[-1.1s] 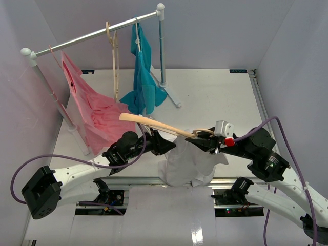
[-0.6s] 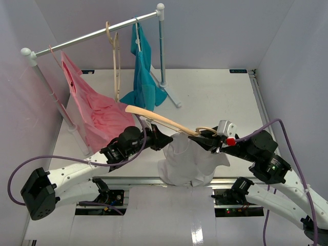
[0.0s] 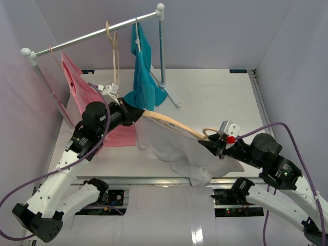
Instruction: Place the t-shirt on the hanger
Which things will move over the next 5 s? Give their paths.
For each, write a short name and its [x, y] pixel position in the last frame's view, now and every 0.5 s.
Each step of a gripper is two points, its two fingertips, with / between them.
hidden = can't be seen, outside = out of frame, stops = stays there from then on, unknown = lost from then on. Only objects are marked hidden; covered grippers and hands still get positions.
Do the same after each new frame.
white t-shirt: [183, 149] [182, 149] [181, 149] [180, 149] [179, 149] [176, 149] [174, 152] [173, 154] [172, 154] stops
beige hanger: [191, 133] [189, 133] [187, 133] [184, 133] [182, 133] [179, 135] [178, 140] [177, 145] [175, 143] [171, 143] [172, 141]
robot's left gripper: [143, 110]/[143, 110] [142, 111]/[142, 111] [141, 104]/[141, 104] [148, 108]/[148, 108] [147, 112]/[155, 115] [137, 112]/[144, 124] [143, 125]/[145, 138] [142, 131]/[144, 144] [147, 140]/[147, 145] [150, 145]/[150, 148] [153, 144]/[153, 147]
robot's right gripper: [199, 140]/[200, 137] [202, 140]/[203, 138] [199, 143]/[200, 140] [181, 135]/[182, 132] [173, 125]/[174, 123] [179, 139]/[179, 136] [178, 146]/[178, 144] [179, 150]/[179, 147] [178, 147]/[179, 144] [175, 147]/[175, 144] [173, 146]/[174, 143]

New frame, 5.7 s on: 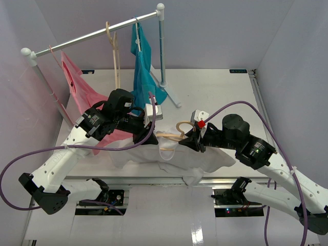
white t-shirt: [172, 154] [172, 153] [171, 153] [172, 155] [173, 156] [173, 158] [176, 151] [179, 144] [180, 140] [182, 149] [183, 155]
beige hanger: [175, 138] [176, 133] [177, 128] [175, 131] [173, 134] [171, 136] [173, 127] [176, 118] [182, 116] [183, 129] [184, 138]
robot's left gripper: [158, 138]/[158, 141] [156, 130]/[157, 134] [152, 129]/[153, 132] [147, 128]/[148, 130] [148, 136]/[149, 138] [148, 140]/[149, 142] [150, 138]/[150, 141] [134, 114]/[142, 126] [118, 114]/[129, 121] [125, 110]/[134, 124] [151, 129]/[154, 143]
robot's right gripper: [178, 141]/[179, 138] [181, 139]/[184, 131] [186, 136]/[191, 127] [189, 132]/[196, 121] [171, 128]/[180, 108] [169, 122]/[171, 109] [170, 120]/[170, 119] [176, 105]/[176, 104] [186, 96]/[186, 95] [187, 113]/[187, 112] [183, 127]/[183, 127]

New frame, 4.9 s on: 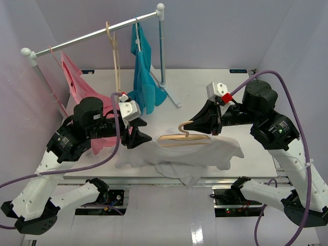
white t-shirt: [183, 155] [182, 155] [179, 155] [172, 157] [159, 160] [145, 156] [136, 147] [134, 134] [130, 125] [123, 118] [122, 118]
beige hanger: [184, 138] [182, 138] [179, 137] [172, 139] [153, 141] [124, 137] [110, 119] [105, 90] [94, 71] [90, 62] [92, 58]
robot's left gripper: [148, 125]/[152, 138] [156, 133]/[158, 147] [158, 136]/[159, 145] [157, 143]/[157, 146] [137, 151]/[139, 152] [116, 151]/[119, 151] [102, 128]/[105, 128] [97, 94]/[100, 93] [88, 78]/[91, 77] [85, 71]/[88, 71] [84, 65]/[87, 65]
robot's right gripper: [183, 126]/[183, 125] [179, 127]/[179, 126] [176, 124]/[176, 123] [174, 123]/[174, 121] [184, 123]/[190, 103] [199, 115]/[210, 93] [198, 122]/[209, 102] [203, 132]/[214, 111] [203, 132]/[213, 112] [199, 131]/[209, 112] [200, 134]/[211, 115]

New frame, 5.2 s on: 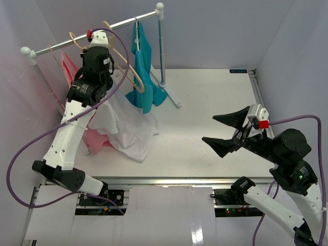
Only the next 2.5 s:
white t-shirt: [122, 118] [117, 117] [115, 115] [111, 110] [107, 105] [107, 105]
robot's left gripper: [85, 66]/[88, 66] [81, 70]/[103, 70] [100, 84]/[121, 85] [139, 103]/[154, 109] [158, 133]/[171, 142] [152, 132]/[165, 142]
robot's right gripper: [202, 136]/[212, 116] [199, 136]/[209, 118] [189, 143]/[199, 130] [191, 140]/[203, 131] [197, 136]/[212, 131] [196, 138]/[210, 132]

